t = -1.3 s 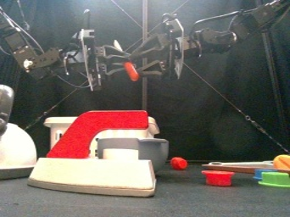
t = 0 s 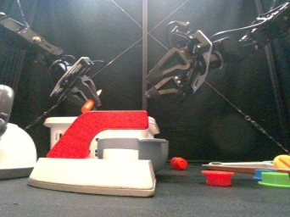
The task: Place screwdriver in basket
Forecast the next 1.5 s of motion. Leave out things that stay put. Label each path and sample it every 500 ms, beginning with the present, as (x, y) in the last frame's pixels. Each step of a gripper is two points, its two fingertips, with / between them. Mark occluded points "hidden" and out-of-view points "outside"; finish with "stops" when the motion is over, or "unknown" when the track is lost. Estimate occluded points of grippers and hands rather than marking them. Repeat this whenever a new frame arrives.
left gripper: (100, 105)/(94, 109) (91, 125)/(85, 128) (90, 129)/(80, 132) (96, 125)/(73, 133)
right gripper: (146, 79)/(145, 94) (145, 83)/(145, 97) (145, 86)/(145, 100) (145, 86)/(145, 100)

